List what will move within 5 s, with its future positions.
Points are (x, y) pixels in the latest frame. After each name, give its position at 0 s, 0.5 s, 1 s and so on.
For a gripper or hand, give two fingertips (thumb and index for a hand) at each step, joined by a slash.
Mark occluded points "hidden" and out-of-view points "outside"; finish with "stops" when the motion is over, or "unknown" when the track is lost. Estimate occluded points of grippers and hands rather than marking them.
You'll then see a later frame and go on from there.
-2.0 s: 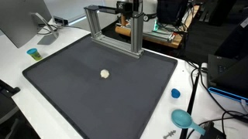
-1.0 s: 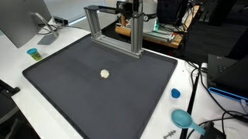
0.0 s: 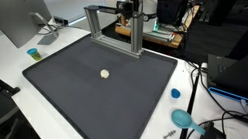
gripper: outside/(131, 0) outside/(131, 1) outside/(131, 3) outside/(130, 3) outside/(130, 2) outside/(128, 3) (116, 3)/(128, 7) (117, 4)/(128, 6) (116, 3)/(128, 6) (119, 5)/(127, 6) (120, 5)/(126, 6)

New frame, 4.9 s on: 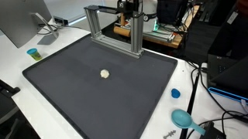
wooden roller with black grip block: (124, 19) (122, 18) (110, 17) (106, 21) (106, 28) (102, 47) (101, 58) (100, 62) (100, 64) (99, 66) (96, 64)
gripper: (120, 5)/(126, 6) (118, 5)/(124, 6) outside/(114, 1) (100, 5)/(107, 8) (102, 9)/(110, 11) (96, 32)/(103, 35) (95, 46)/(103, 49) (96, 48)/(103, 51) (95, 50)/(102, 53) (94, 52)/(101, 56) (91, 54)/(97, 57)

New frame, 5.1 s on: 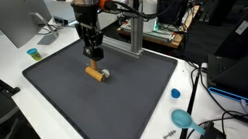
wooden roller with black grip block: (95, 64) (99, 58) (103, 62) (104, 62) (105, 62) (108, 60) (105, 54) (104, 52) (101, 58) (100, 62) (99, 64)
gripper: (89, 49)/(95, 53) (95, 44)/(102, 47) (98, 50)/(105, 53) (98, 50)/(105, 53) (99, 50)/(106, 53) (101, 51)/(107, 54) (96, 41)/(103, 42) (96, 40)/(102, 42) (94, 47)/(100, 49) (93, 50)/(99, 53) (92, 53)/(98, 56)

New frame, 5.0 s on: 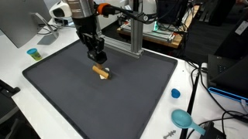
wooden roller with black grip block: (99, 64) (95, 69) (91, 63) (99, 62) (101, 62) (108, 59) (103, 57) (99, 57) (100, 62) stops
human hand: outside outside outside outside outside outside outside outside (243, 3)/(237, 4) (242, 6)/(235, 8) (239, 11)/(231, 13)
gripper: (92, 53)/(98, 56) (88, 57)/(94, 61) (82, 48)/(88, 52) (91, 51)/(98, 54) (94, 51)/(100, 54) (100, 50)/(106, 53) (93, 45)/(100, 48) (91, 46)/(98, 49) (93, 52)/(99, 55) stops

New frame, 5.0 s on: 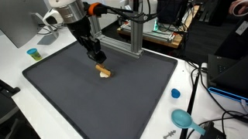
wooden roller with black grip block: (100, 63) (101, 62) (106, 61) (106, 60) (103, 60) (101, 63) (99, 66) (95, 71) (86, 53) (107, 36) (107, 37)
human hand: (239, 11)/(231, 13) (238, 14)/(229, 15) outside outside outside outside (242, 3)/(235, 5) outside outside outside outside
gripper: (92, 53)/(98, 56) (92, 53)/(98, 56) (99, 52)/(104, 55) (95, 46)/(101, 49) (93, 48)/(100, 50) (93, 54)/(100, 57) (91, 55)/(98, 58) (87, 60)/(93, 63) (77, 40)/(85, 42) (98, 23)/(109, 22) (103, 25)/(113, 23)

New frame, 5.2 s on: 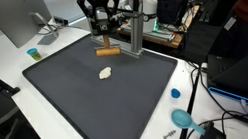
wooden roller with black grip block: (106, 37) (101, 45) (106, 53) (107, 54) (107, 59) (109, 63) (109, 65) (108, 66) (106, 65) (104, 64) (100, 62)
human hand: outside outside outside outside outside outside outside (237, 9)/(227, 10) (235, 12)/(225, 14) (230, 12)/(222, 14) (227, 7)/(219, 8)
gripper: (98, 26)/(108, 26) (95, 35)/(105, 33) (103, 42)/(110, 38) (103, 44)/(110, 40) (106, 50)/(112, 45) (109, 56)/(114, 51) (111, 59)/(116, 54) (109, 60)/(114, 55) (107, 61)/(113, 56) (105, 62)/(111, 57) (100, 61)/(106, 56)

